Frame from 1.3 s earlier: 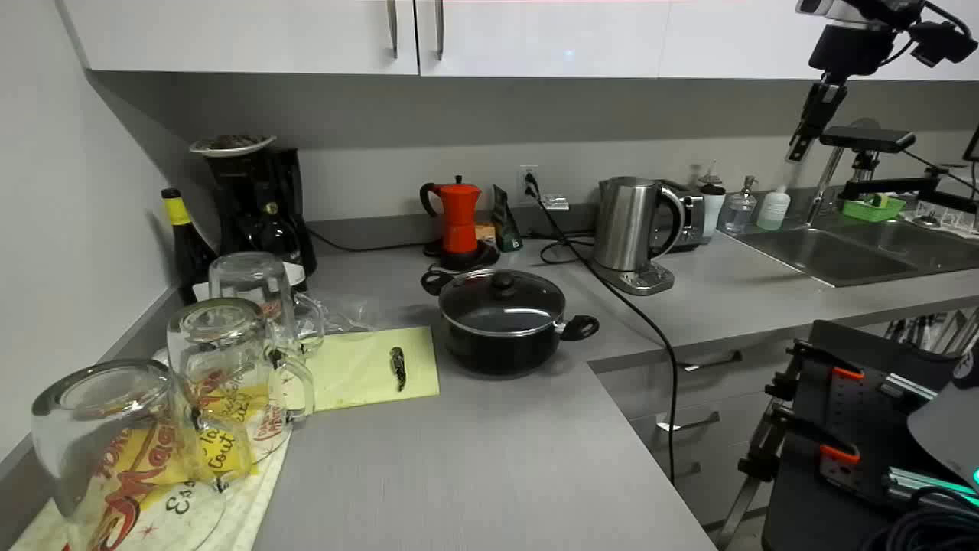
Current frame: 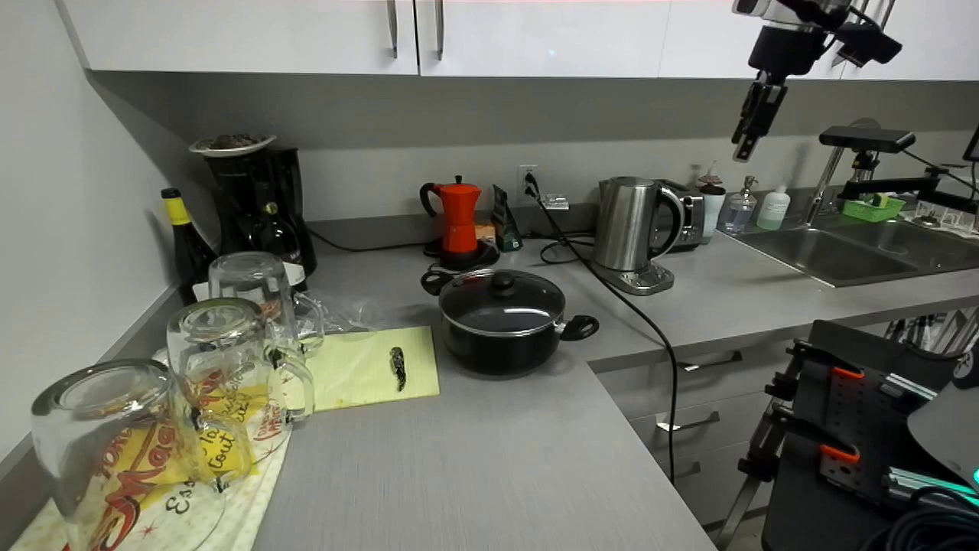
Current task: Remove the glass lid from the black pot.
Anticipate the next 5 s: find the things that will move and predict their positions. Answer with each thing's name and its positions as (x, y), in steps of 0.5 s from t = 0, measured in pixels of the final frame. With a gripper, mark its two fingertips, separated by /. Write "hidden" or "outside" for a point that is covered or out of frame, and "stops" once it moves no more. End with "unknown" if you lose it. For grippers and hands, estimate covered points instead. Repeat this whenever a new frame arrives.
glass lid with black knob: (502, 302) (502, 302) (502, 302) (502, 302) (502, 302) (502, 302) (502, 302) (502, 302) (502, 302) (499, 294) (502, 273)
gripper: (737, 142)/(738, 160) (677, 142)/(681, 160) (613, 144)/(616, 163) (560, 170)/(561, 187) (534, 210)/(535, 229) (517, 235)/(519, 255) (506, 259)/(510, 280) (504, 268)/(508, 289) (503, 275)/(505, 286) (502, 271)/(504, 283) (501, 237)/(505, 249)

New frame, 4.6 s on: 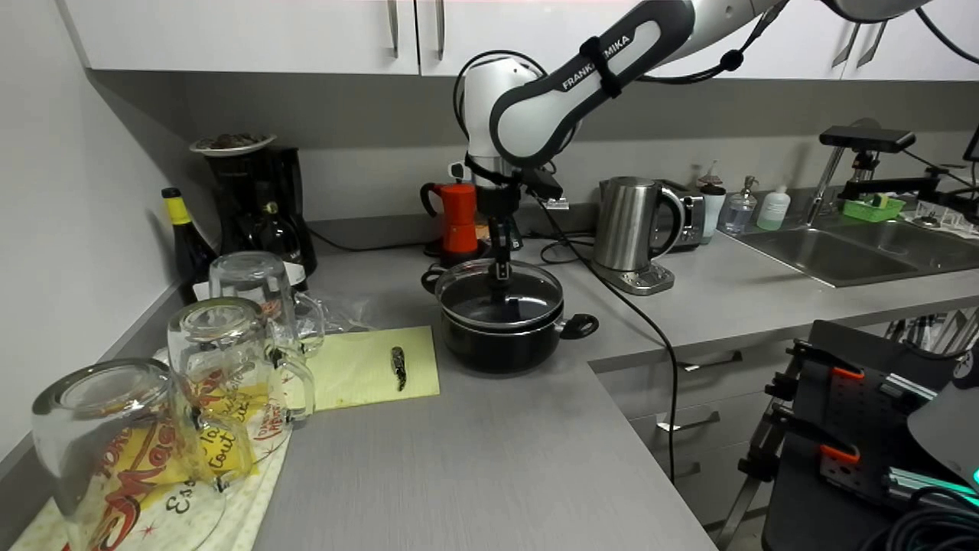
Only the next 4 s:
glass lid with black knob: (499, 292) (503, 268) (522, 317) (550, 386) (545, 415) (548, 427) stops
gripper: (501, 266)/(503, 277) (503, 236)/(508, 248) (517, 280)/(531, 294) (539, 347)/(562, 363) (534, 377)/(557, 394) (542, 396)/(564, 412) (540, 399)/(562, 414) (525, 384)/(565, 413) (517, 376)/(561, 407)

